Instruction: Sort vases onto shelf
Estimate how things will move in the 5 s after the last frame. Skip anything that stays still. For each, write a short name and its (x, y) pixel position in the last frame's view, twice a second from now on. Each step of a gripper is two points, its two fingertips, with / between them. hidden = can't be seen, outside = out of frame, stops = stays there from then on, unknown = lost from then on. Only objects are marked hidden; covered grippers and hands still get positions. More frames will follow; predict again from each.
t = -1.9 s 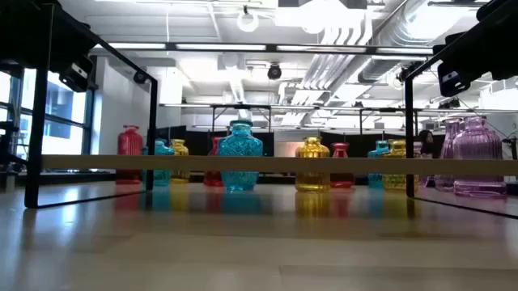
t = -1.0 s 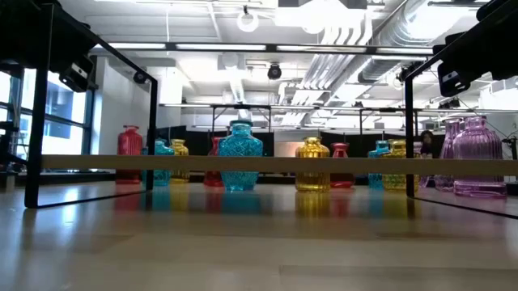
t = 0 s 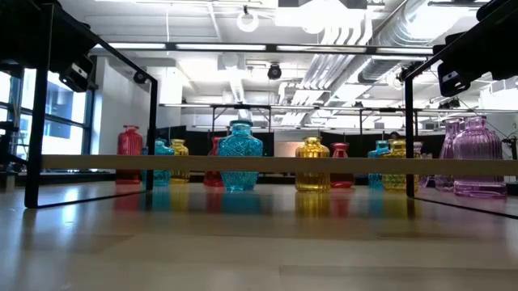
robot's left gripper: (95, 36)/(86, 28) (95, 36)/(86, 28) (95, 36)/(86, 28) (95, 36)/(86, 28) (95, 36)/(86, 28) (95, 36)/(86, 28) (95, 36)/(86, 28) (95, 36)/(86, 27) (95, 36)/(86, 27) (110, 44)/(104, 37) (124, 48)/(122, 43)
robot's right gripper: (446, 43)/(436, 51) (446, 43)/(436, 51) (446, 43)/(436, 50) (446, 43)/(436, 50) (446, 43)/(436, 51) (442, 38)/(432, 46) outside outside outside outside (343, 29)/(346, 29)

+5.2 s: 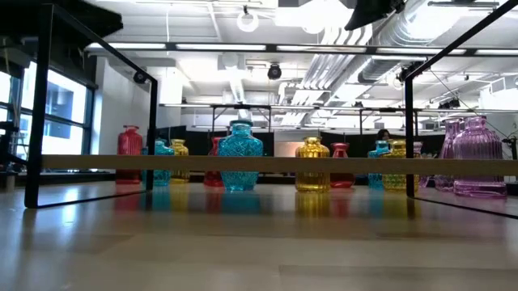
robot's left gripper: (123, 21)/(122, 15) (126, 1)/outside (159, 31)/(162, 29) (184, 42)/(187, 40) (186, 43)/(188, 41) stops
robot's right gripper: (344, 30)/(348, 30) (363, 60)/(367, 60) (402, 97)/(406, 95) (396, 107)/(400, 105) (398, 133)/(402, 131) (404, 137)/(408, 135) (405, 137)/(409, 135) (405, 135)/(409, 133) (401, 137)/(408, 134) (407, 149)/(414, 145) (408, 148)/(415, 144)

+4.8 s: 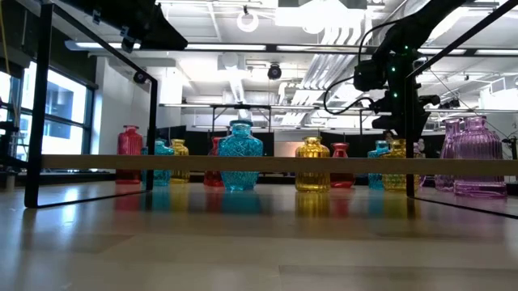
purple swirled glass vase: (413, 165) (413, 165) (413, 165) (413, 165) (412, 165) (411, 164) (408, 150) (403, 127) (338, 51) (281, 33) (246, 64)
robot's right gripper: (407, 148)/(414, 145) (408, 148)/(414, 143) (399, 144)/(406, 141) (401, 145)/(408, 142) (402, 156)/(409, 153) (410, 156)/(411, 155) (410, 150)/(410, 150) (404, 113)/(405, 112) (346, 36)/(346, 36) (297, 23)/(297, 23) (247, 37)/(247, 37)

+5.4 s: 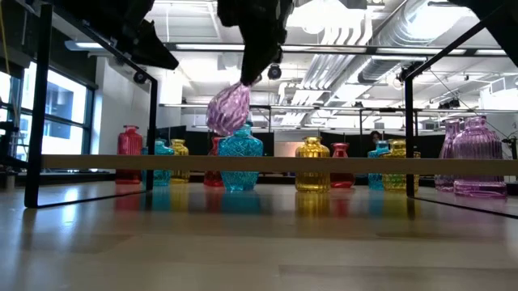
purple swirled glass vase: (231, 106) (247, 111) (264, 117) (273, 120) (276, 120) (273, 120) (271, 120) (270, 120) stops
robot's right gripper: (244, 84)/(244, 84) (251, 85)/(251, 85) (273, 96)/(273, 96) (286, 101)/(286, 102) (279, 100)/(278, 103) (264, 78)/(264, 81) (279, 67)/(280, 68) (307, 95)/(307, 95) (292, 95)/(292, 95) (271, 91)/(271, 91) (304, 97)/(304, 97)

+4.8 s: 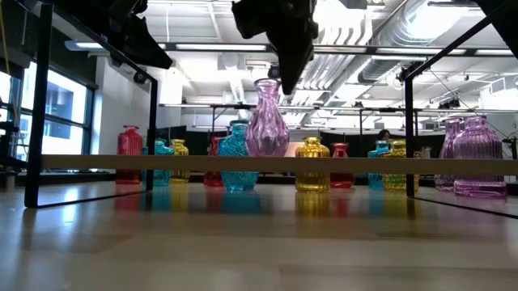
purple swirled glass vase: (267, 120) (267, 120) (262, 120) (249, 120) (234, 120) (219, 120) (211, 120) (205, 120) (199, 121) (195, 121) (195, 121)
robot's right gripper: (289, 94)/(289, 94) (317, 125)/(317, 125) (295, 125)/(295, 125) (281, 124)/(281, 124) (261, 132)/(261, 132) (242, 127)/(242, 127) (222, 119)/(222, 119) (212, 115)/(212, 115) (220, 122)/(220, 122) (217, 149)/(217, 149) (224, 150)/(224, 150)

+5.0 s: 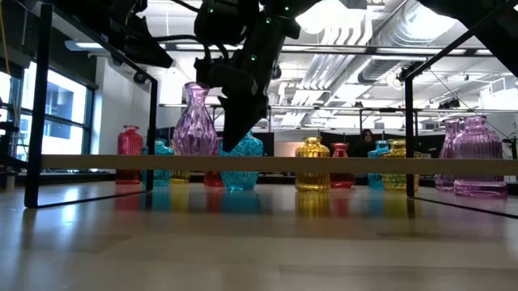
purple swirled glass vase: (195, 121) (184, 120) stops
robot's left gripper: (172, 65)/(173, 62) (172, 65)/(173, 62) (167, 63)/(168, 61) (141, 59)/(143, 59) (129, 100)/(131, 101) (131, 122)/(133, 123) (129, 122)/(134, 124) (132, 127)/(137, 129) (132, 125)/(137, 126) stops
robot's right gripper: (224, 150)/(224, 150) (207, 143)/(207, 143) (241, 145)/(241, 145) (256, 51)/(256, 51) outside outside stops

